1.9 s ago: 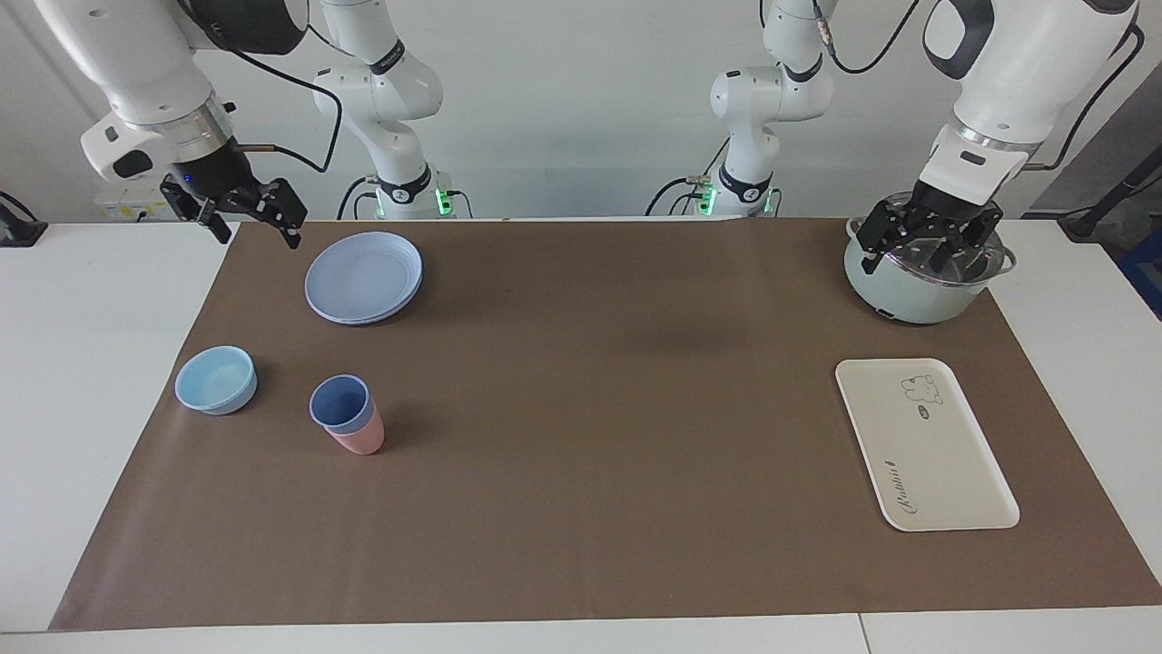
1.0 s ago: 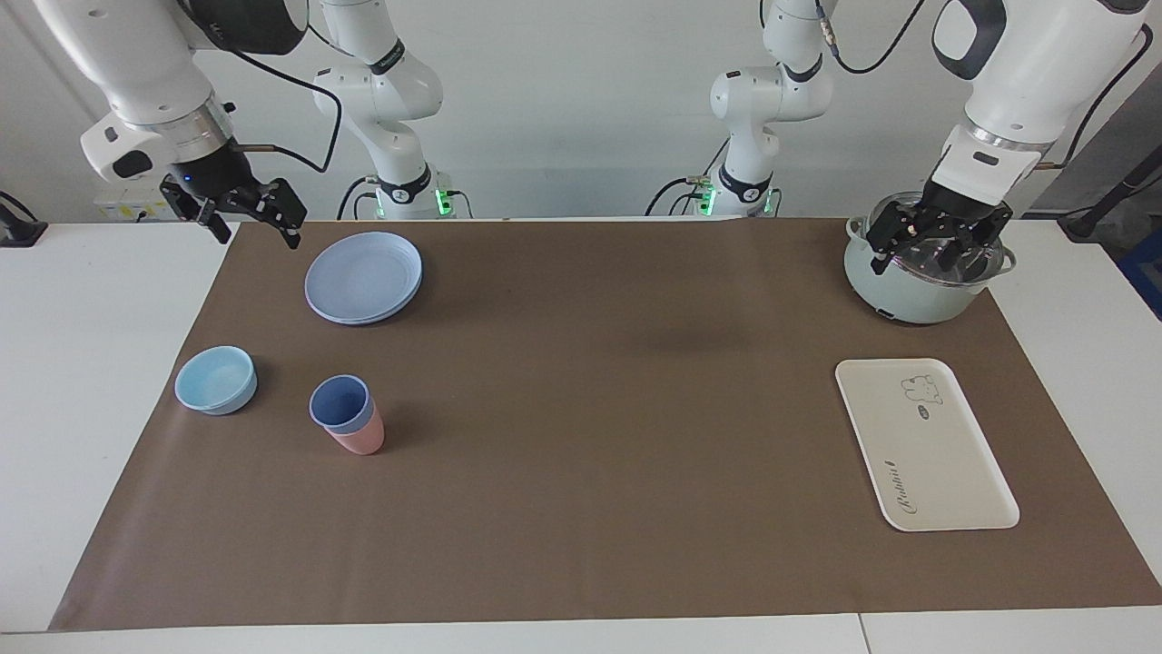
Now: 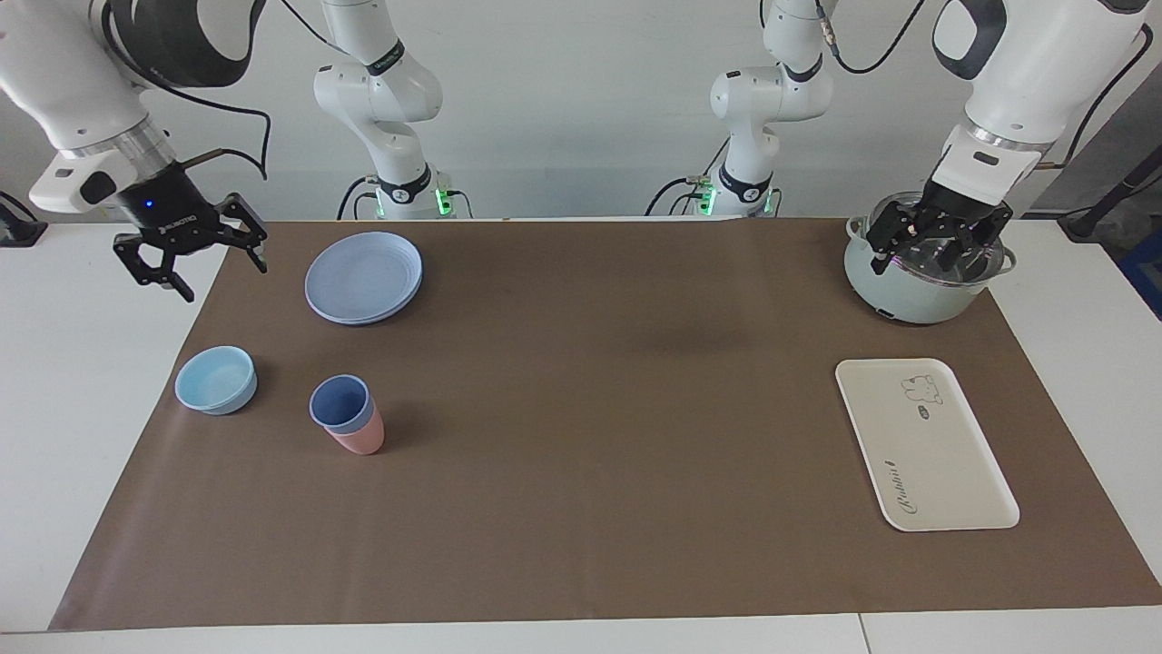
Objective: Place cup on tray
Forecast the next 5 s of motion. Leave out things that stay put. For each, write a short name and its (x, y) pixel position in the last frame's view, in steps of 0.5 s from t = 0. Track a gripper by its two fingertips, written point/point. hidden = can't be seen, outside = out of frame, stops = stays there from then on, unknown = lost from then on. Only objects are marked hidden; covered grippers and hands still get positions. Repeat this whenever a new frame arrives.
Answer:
blue cup: (345, 411) (345, 411) (345, 411) (345, 411) (345, 411) (345, 411) (345, 411) (346, 411) (344, 412) (343, 405) (372, 390)
pink cup: (352, 423) (352, 423) (352, 423) (352, 423) (352, 423) (352, 423) (352, 423) (354, 423) (352, 424) (353, 416) (381, 399)
robot's left gripper: (880, 268)/(943, 264) (880, 268)/(943, 264) (880, 268)/(943, 264) (880, 268)/(943, 264) (880, 268)/(943, 264) (880, 268)/(943, 264) (880, 268)/(942, 264) (877, 268)/(940, 265) (879, 267)/(942, 265) (871, 271)/(933, 270) (811, 302)/(859, 306)
robot's right gripper: (197, 306)/(263, 277) (245, 385)/(293, 341) (276, 410)/(317, 364) (307, 433)/(343, 388) (321, 440)/(357, 394) (336, 442)/(371, 396) (338, 443)/(373, 398) (342, 446)/(377, 401) (346, 445)/(377, 406) (335, 445)/(371, 405) (359, 423)/(402, 386)

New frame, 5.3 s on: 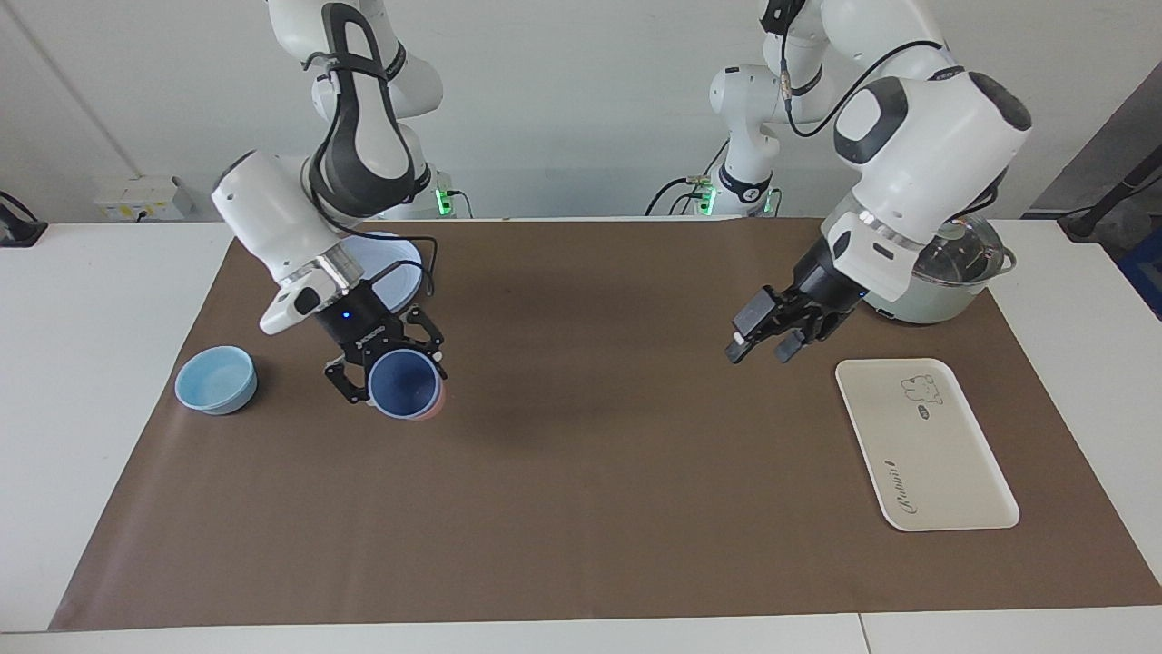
blue cup: (405, 383) (491, 367) (538, 358) (555, 358) (553, 353) (565, 353) (690, 374) (873, 404) (965, 405) (950, 418) (939, 427)
pink cup: (412, 389) (489, 366) (532, 356) (548, 356) (547, 357) (548, 359) (537, 367) (517, 380) (435, 414) (383, 421) (350, 426)
robot's left gripper: (735, 356)/(779, 355) (646, 390)/(682, 388) (568, 385)/(598, 385) (568, 362)/(600, 363) (567, 349)/(576, 349) (580, 353)/(584, 354) (712, 375)/(715, 374) (929, 399)/(933, 398) (1000, 394)/(1003, 393) (961, 415)/(978, 413) (962, 394)/(1016, 393)
robot's right gripper: (396, 413)/(442, 381) (470, 389)/(519, 366) (518, 374)/(566, 357) (525, 375)/(572, 358) (521, 376)/(569, 359) (523, 376)/(571, 358) (523, 378)/(571, 360) (476, 402)/(527, 384) (420, 432)/(472, 405) (350, 444)/(396, 409) (337, 453)/(379, 415)

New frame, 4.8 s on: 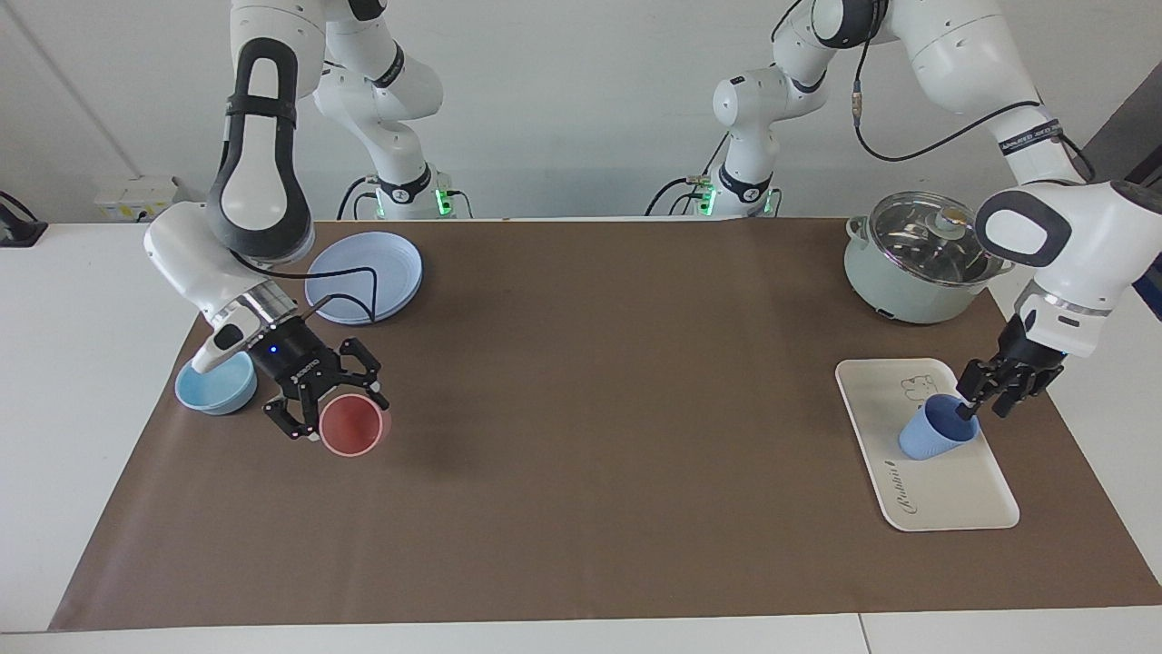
pink cup: (354, 423) (346, 430) (328, 441) (338, 437) (347, 433) stops
robot's left gripper: (967, 408)/(1007, 406) (898, 369)/(955, 367) (871, 262)/(934, 258) (864, 251)/(924, 247) (870, 262)/(932, 259) (874, 251)/(938, 248) (871, 231)/(935, 229) stops
robot's right gripper: (340, 449)/(383, 412) (325, 458)/(364, 419) (316, 467)/(351, 428) (332, 464)/(366, 423) (341, 458)/(373, 418) (336, 457)/(373, 411) (335, 451)/(372, 404) (315, 429)/(356, 379) (308, 405)/(357, 360) (263, 365)/(324, 333) (289, 329)/(354, 312)

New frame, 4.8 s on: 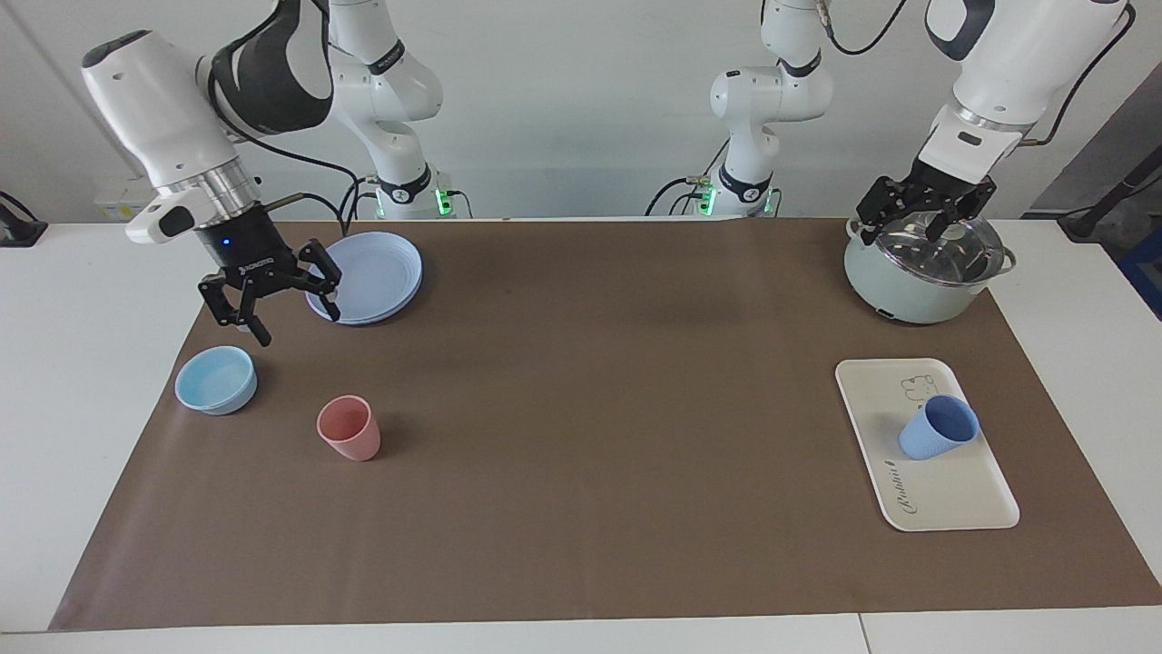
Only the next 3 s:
robot's left gripper: (870, 239)/(930, 235) (872, 241)/(933, 238) (880, 253)/(941, 251) (879, 254)/(940, 252) (879, 254)/(940, 252) (878, 255)/(939, 253) (890, 281)/(949, 278)
robot's right gripper: (269, 344)/(333, 320) (289, 301)/(355, 294) (251, 254)/(318, 254) (230, 231)/(294, 233) (227, 234)/(290, 237) (237, 236)/(302, 238) (239, 236)/(304, 238)

